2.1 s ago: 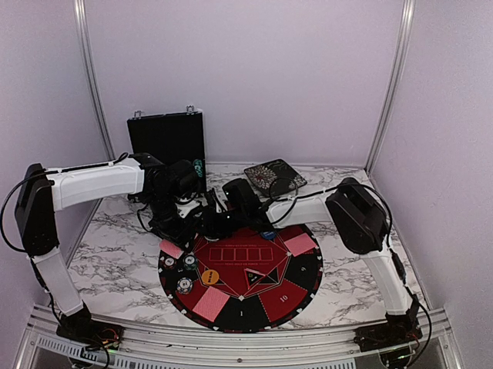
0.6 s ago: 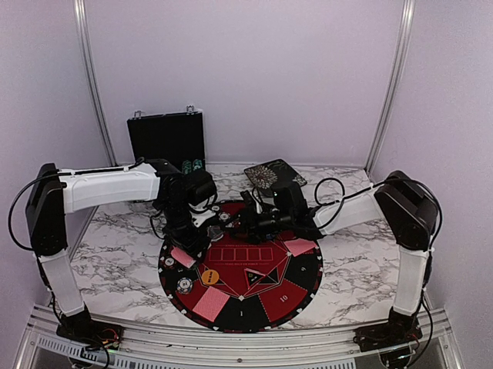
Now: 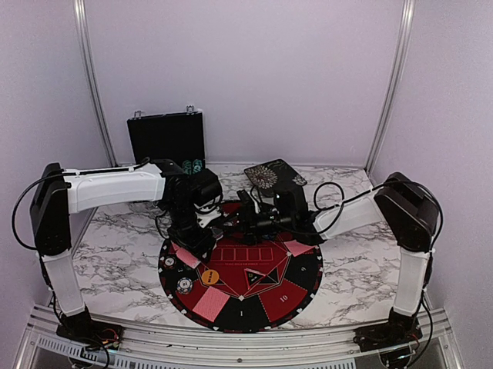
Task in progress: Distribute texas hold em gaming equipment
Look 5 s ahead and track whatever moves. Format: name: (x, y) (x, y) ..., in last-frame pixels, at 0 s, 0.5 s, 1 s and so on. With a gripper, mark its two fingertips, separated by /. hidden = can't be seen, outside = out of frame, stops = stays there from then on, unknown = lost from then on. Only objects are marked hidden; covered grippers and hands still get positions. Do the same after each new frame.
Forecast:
deck of red-backed playing cards: (198, 247) (199, 247) (199, 246) (200, 245) (200, 244) (200, 244) (200, 243) (201, 242) (202, 241) stops
red-backed playing card: (198, 245) (199, 245) (199, 244) (200, 243) (200, 242) (200, 242) (200, 241) (201, 241) (202, 240) (205, 239) (208, 238)
robot's left gripper: (191, 252)/(207, 262) (192, 251)/(208, 261) (193, 249)/(209, 259) (193, 249)/(209, 259) (193, 249)/(209, 259) (193, 248)/(209, 258) (193, 247)/(209, 257) (194, 246)/(210, 256) (195, 244)/(213, 256) stops
robot's right gripper: (217, 226)/(223, 236) (218, 233)/(224, 243) (215, 235)/(220, 245) (209, 236)/(215, 247) (205, 237)/(210, 246) (205, 238)/(208, 244) (205, 237)/(206, 240) (207, 235)/(208, 238) (211, 231)/(212, 234) (214, 231)/(214, 234) (216, 230)/(216, 234)

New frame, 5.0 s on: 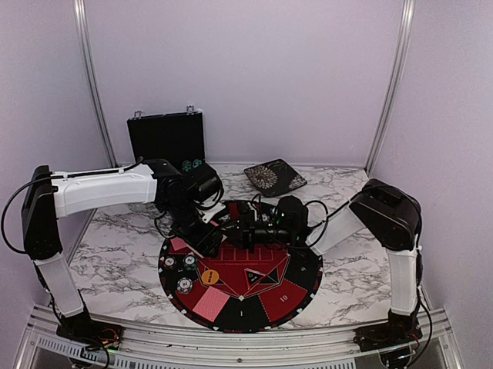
robot's right gripper: (216, 230)/(216, 233) (218, 229)/(218, 232) (218, 228)/(219, 233) (216, 225)/(220, 234) (216, 230)/(220, 237) (217, 228)/(222, 234) (219, 225)/(223, 231) (222, 224)/(226, 229) (221, 227)/(225, 232) (223, 226)/(227, 230) (225, 224)/(229, 227)

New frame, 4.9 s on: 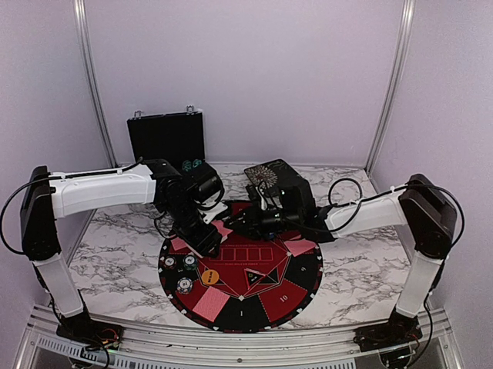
red-backed playing card: (213, 233) (213, 233) (213, 233) (214, 233) (217, 230) (221, 228) (226, 226) (233, 224) (252, 226) (276, 231) (301, 237)
robot's right gripper: (225, 224)/(229, 228) (226, 224)/(230, 227) (226, 228)/(229, 232) (227, 228)/(228, 229) (232, 227)/(232, 227) (238, 224)/(238, 224) (242, 222)/(242, 222) (249, 221)/(249, 221) (263, 215)/(263, 215) (285, 217)/(285, 217) (319, 231)/(319, 231)

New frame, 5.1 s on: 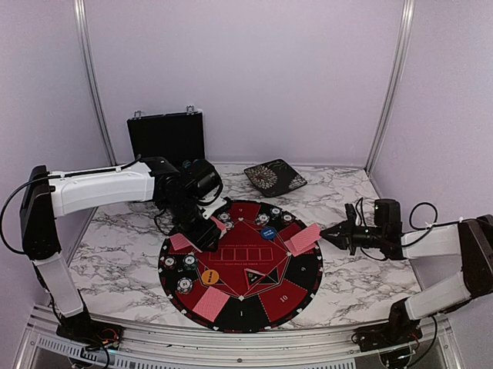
red-backed playing card: (306, 238) (305, 245) stops
robot's right gripper: (321, 233)/(321, 233) (319, 244)/(319, 244) (319, 247)/(319, 247) (320, 243)/(320, 244) (320, 244)/(321, 246) (320, 245)/(324, 248) (308, 235)/(317, 242) (258, 227)/(266, 238) (233, 223)/(239, 235) (224, 222)/(230, 234) (221, 227)/(226, 237)

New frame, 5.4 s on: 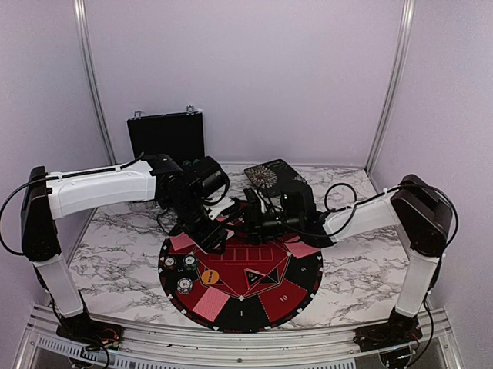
red-backed playing card: (216, 231) (218, 230) (220, 229) (221, 228) (222, 228) (222, 228) (225, 227) (230, 225) (239, 221) (248, 220) (254, 229)
robot's left gripper: (208, 240)/(222, 252) (208, 240)/(222, 252) (208, 240)/(222, 252) (208, 240)/(222, 252) (207, 239)/(222, 252) (207, 239)/(222, 252) (207, 239)/(222, 252) (207, 239)/(222, 252) (203, 240)/(218, 252) (201, 237)/(216, 249) (198, 237)/(213, 248)
robot's right gripper: (222, 225)/(228, 234) (225, 223)/(231, 231) (228, 221)/(233, 229) (232, 221)/(236, 227) (234, 223)/(236, 228) (234, 225)/(235, 227) (237, 224)/(237, 224) (246, 221)/(246, 221) (257, 217)/(257, 217) (265, 214)/(265, 214) (273, 222)/(273, 222)

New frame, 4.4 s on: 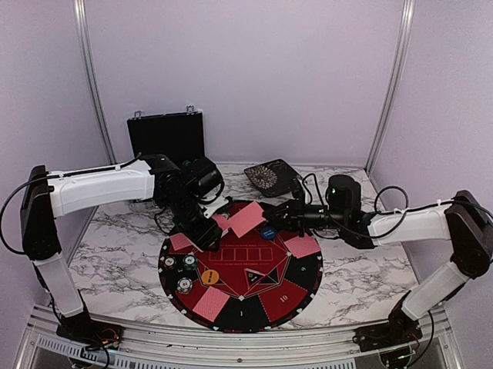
red-backed playing card: (246, 219) (256, 224) (243, 266) (230, 284) (218, 302) (216, 307) stops
robot's right gripper: (264, 215)/(264, 215) (273, 220)/(273, 220) (257, 259)/(257, 259) (236, 292)/(236, 292) (226, 295)/(227, 296) (223, 293)/(230, 294) (225, 284)/(237, 286) (235, 231)/(245, 241) (228, 223)/(236, 235) (223, 221)/(230, 233) (215, 224)/(223, 236)

